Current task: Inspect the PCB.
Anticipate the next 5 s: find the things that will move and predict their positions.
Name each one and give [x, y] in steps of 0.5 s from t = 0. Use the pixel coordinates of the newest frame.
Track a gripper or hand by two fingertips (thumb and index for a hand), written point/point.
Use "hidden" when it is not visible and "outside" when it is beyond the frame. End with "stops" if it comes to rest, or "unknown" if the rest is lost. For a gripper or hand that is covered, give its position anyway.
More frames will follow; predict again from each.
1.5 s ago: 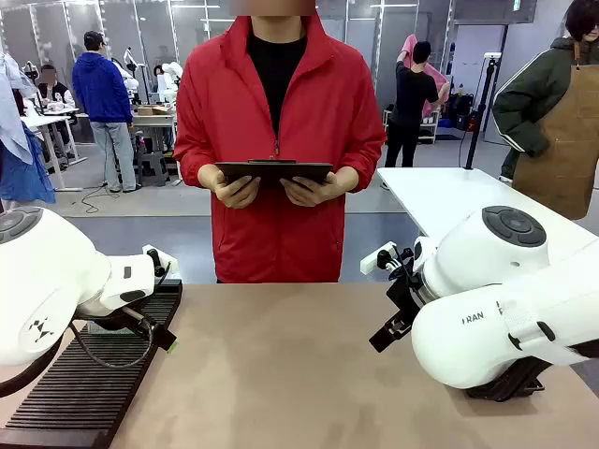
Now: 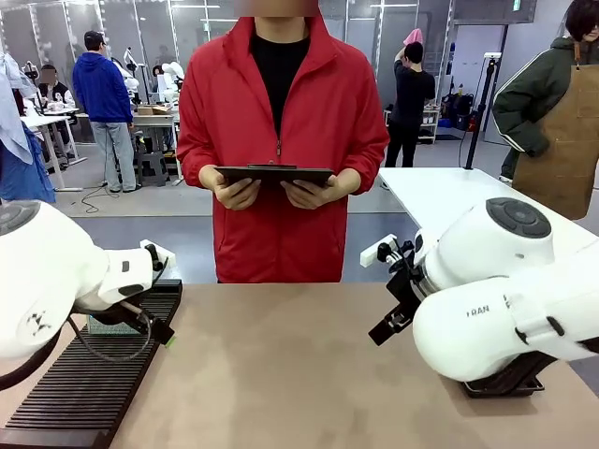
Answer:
black clipboard with paper: [274, 175] [277, 175] [279, 176] [281, 178] [280, 183] [280, 187] [282, 189] stops
red pen: hidden hidden hidden [278, 167] [277, 174] [277, 180] [279, 181] stops
hand on the left: [221, 176]/[251, 180] [223, 176]/[253, 180] [225, 177]/[255, 181] [227, 178]/[256, 183] [229, 181]/[256, 188] [231, 184]/[257, 192] [232, 185]/[259, 194] [233, 185]/[260, 195] [233, 186]/[261, 194] stops
hand on the right: [331, 178]/[294, 181] [333, 178]/[296, 182] [336, 178]/[298, 182] [336, 180]/[299, 184] [335, 183]/[299, 188] [334, 185]/[300, 192] [336, 186]/[301, 194] stops
robot's left gripper: [169, 340]/[138, 321] [163, 306]/[131, 301] [63, 246]/[67, 273] outside outside outside outside outside [53, 282]/[37, 250] [65, 283]/[50, 252] [59, 308]/[62, 274]
robot's right gripper: [405, 314]/[374, 337] [424, 289]/[395, 299] [496, 293]/[491, 266] outside outside outside stops

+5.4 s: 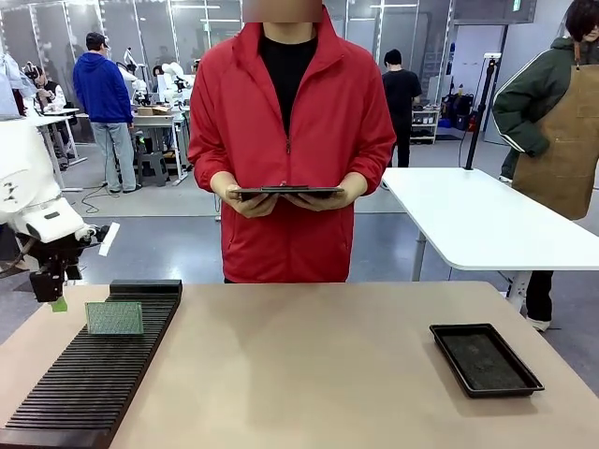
green circuit board: [114, 318] [114, 318] [114, 318] [114, 318] [114, 318] [112, 314] [104, 292] [106, 286] [112, 286] [130, 273] [161, 251]
red pen: [284, 183] [283, 187] [280, 189] [281, 190] [283, 187] [282, 189] [279, 188] [279, 188] [282, 189] [286, 190] [290, 194]
hand on the right: [339, 188]/[299, 195] [338, 189]/[299, 196] [336, 190]/[296, 197] [336, 191]/[299, 200] [338, 189]/[299, 196] [337, 190]/[300, 198] [335, 190]/[296, 198] [336, 190]/[296, 198] [337, 191]/[299, 199] [337, 191]/[310, 200] [335, 192]/[313, 205]
robot's left gripper: [61, 309]/[77, 280] [69, 303]/[89, 281] [76, 317]/[97, 296] [87, 331]/[99, 318] [90, 329]/[98, 320] [93, 325]/[94, 325] [83, 304]/[84, 304] [94, 306]/[94, 306] [103, 306]/[103, 307] [116, 293]/[116, 294] [161, 256]/[161, 257]

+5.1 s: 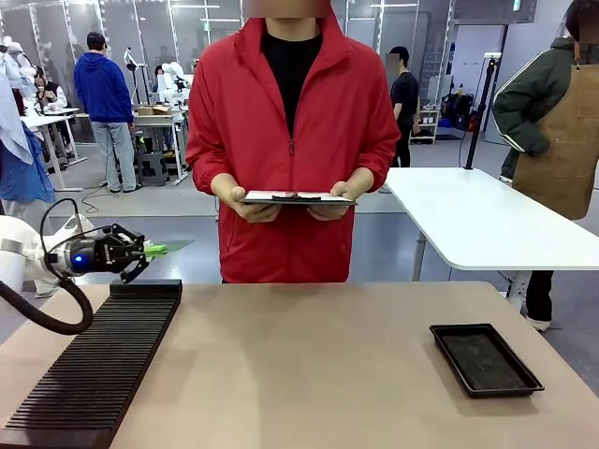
green circuit board: [167, 247] [175, 234] [175, 235] [175, 235] [175, 235] [175, 235] [177, 233] [184, 230] [196, 217] [217, 193] [250, 172]
black clipboard with paper: [296, 198] [292, 202] [299, 202] [307, 205] [313, 206] [310, 203] [305, 202] [298, 205] [296, 208] [300, 212] [303, 210]
red pen: [291, 195] [289, 200] [295, 200] [302, 203] [307, 204] [304, 200] [299, 199] [294, 203] [291, 206] [294, 211] [298, 209]
hand on the left: [241, 195]/[271, 205] [238, 200]/[266, 212] [233, 206]/[253, 217] [216, 219]/[220, 232] [200, 230]/[192, 244] [184, 229]/[183, 243] [176, 228]/[180, 240] [182, 224]/[187, 236] [194, 212]/[200, 222] [217, 187]/[221, 195] [244, 164]/[248, 173]
hand on the right: [334, 193]/[314, 206] [332, 197]/[318, 213] [336, 195]/[321, 212] [340, 194]/[326, 213] [343, 193]/[328, 213] [339, 192]/[323, 210] [336, 193]/[320, 210] [334, 197]/[319, 215] [334, 201]/[321, 220] [336, 203]/[324, 224] [340, 202]/[327, 222]
robot's left gripper: [167, 249]/[167, 250] [176, 237]/[176, 238] [175, 239]/[176, 240] [175, 239]/[176, 240] [175, 239]/[176, 240] [175, 239]/[176, 240] [175, 239]/[176, 240] [169, 226]/[175, 251] [159, 217]/[168, 254] stops

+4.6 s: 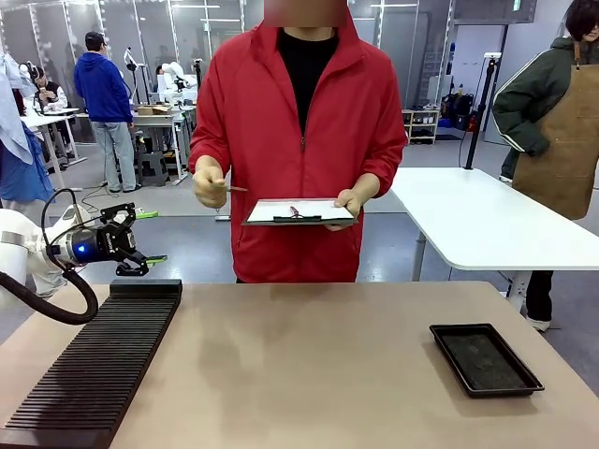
green circuit board: [221, 188] [257, 168] [288, 152] [294, 162] [298, 172] [306, 165] [306, 158] [312, 164] [327, 155] [338, 153] [343, 194]
black clipboard with paper: [300, 212] [304, 210] [308, 208] [311, 208] [311, 209] [310, 209] [309, 209] [314, 209] [321, 212] [320, 217] [312, 221]
red pen: [295, 211] [298, 208] [303, 206] [306, 206] [306, 208] [304, 208] [303, 208] [308, 208] [316, 211] [315, 217] [308, 220]
hand on the left: [222, 182]/[226, 190] [249, 160]/[254, 169] [273, 142]/[278, 154] [277, 153]/[283, 164] [278, 159]/[287, 171] [285, 153]/[294, 164] [286, 151]/[296, 162] [292, 156]/[300, 166] [304, 151]/[313, 158] [314, 164]/[320, 173] [331, 190]/[326, 203]
hand on the right: [337, 203]/[325, 224] [341, 202]/[327, 221] [345, 201]/[330, 217] [347, 201]/[333, 217] [347, 201]/[332, 219] [345, 200]/[331, 219] [344, 200]/[330, 220] [348, 201]/[334, 219] [355, 204]/[342, 223] [356, 207]/[344, 229] [347, 209]/[334, 232]
robot's left gripper: [158, 217]/[167, 257] [158, 217]/[167, 257] [158, 217]/[167, 257] [123, 228]/[130, 270] outside/[14, 336] outside stops

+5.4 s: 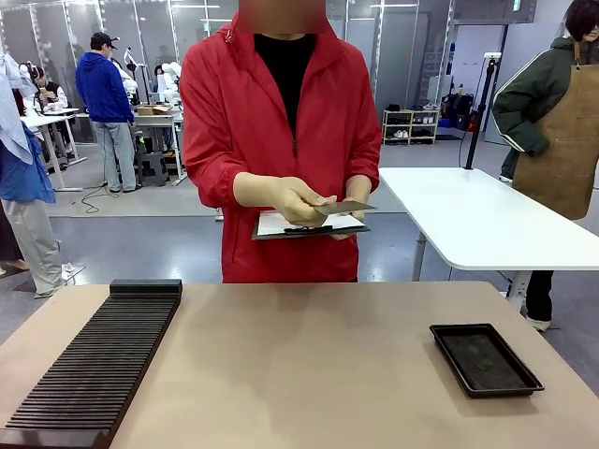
green circuit board: [343, 208] [336, 206] [350, 204] [358, 203] [358, 203] [354, 205] [352, 207] stops
black clipboard with paper: [309, 224] [309, 222] [324, 220] [331, 220] [331, 220] [329, 221] [326, 222] [324, 223] stops
hand on the left: [335, 199]/[326, 214] [333, 198]/[323, 212] [343, 196]/[335, 210] [348, 195]/[340, 210] [348, 196]/[339, 211] [344, 198]/[336, 213] [341, 200]/[333, 215] stops
hand on the right: [346, 211]/[331, 235] [347, 212]/[337, 235] [361, 211]/[351, 234] [366, 211]/[356, 234] [367, 212]/[356, 235] [365, 213]/[354, 236] [363, 214]/[352, 236] [360, 214]/[352, 237] stops
robot's right gripper: outside outside [527, 244]/[529, 179] [435, 227]/[432, 166] [380, 230]/[377, 172] [357, 235]/[353, 180] [343, 219]/[342, 203] [339, 215]/[338, 205] [339, 213]/[339, 211] stops

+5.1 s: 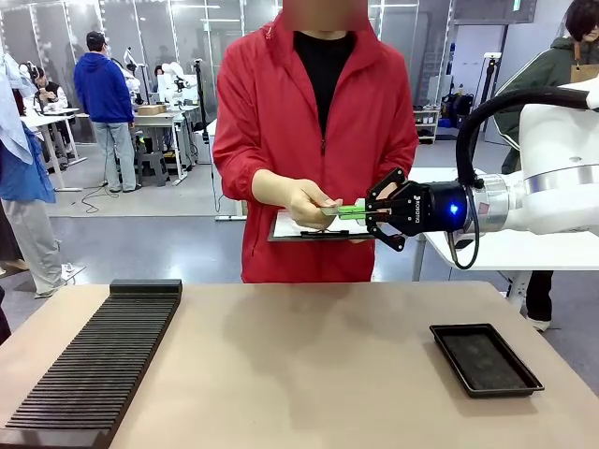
green circuit board: [349, 211] [348, 211] [357, 211] [369, 210] [395, 221] [476, 276] [491, 322] [480, 334] [475, 341] [470, 347] [470, 351]
black clipboard with paper: [321, 225] [310, 231] [308, 228] [309, 223] [309, 217] [312, 209] [324, 206] stops
red pen: hidden [305, 232] [304, 228] [303, 222] [303, 216] [306, 204] [316, 175] [312, 176] [316, 176] [322, 178] [314, 179]
hand on the left: [341, 202]/[331, 218] [328, 183]/[344, 227] [318, 190]/[335, 222] [308, 204]/[321, 214] [300, 212]/[310, 207] [305, 201]/[314, 203] [317, 169]/[318, 181] [313, 169]/[312, 178] [318, 169]/[317, 178] [323, 172]/[323, 180] [315, 172]/[315, 181]
hand on the right: [355, 214]/[348, 239] [341, 206]/[335, 232] [339, 205]/[333, 231] [341, 205]/[334, 230] [343, 204]/[334, 227] [345, 196]/[335, 210] [357, 197]/[347, 214] [359, 197]/[347, 211] [362, 197]/[349, 211] stops
robot's right gripper: [340, 214]/[340, 213] [340, 214]/[340, 213] [340, 214]/[340, 213] [340, 214]/[340, 213] [403, 232]/[402, 230] [476, 294]/[475, 293] [492, 343]/[491, 342] [479, 359]/[478, 359] [473, 363]/[472, 362] [473, 374]/[464, 366] [489, 376]/[460, 351]

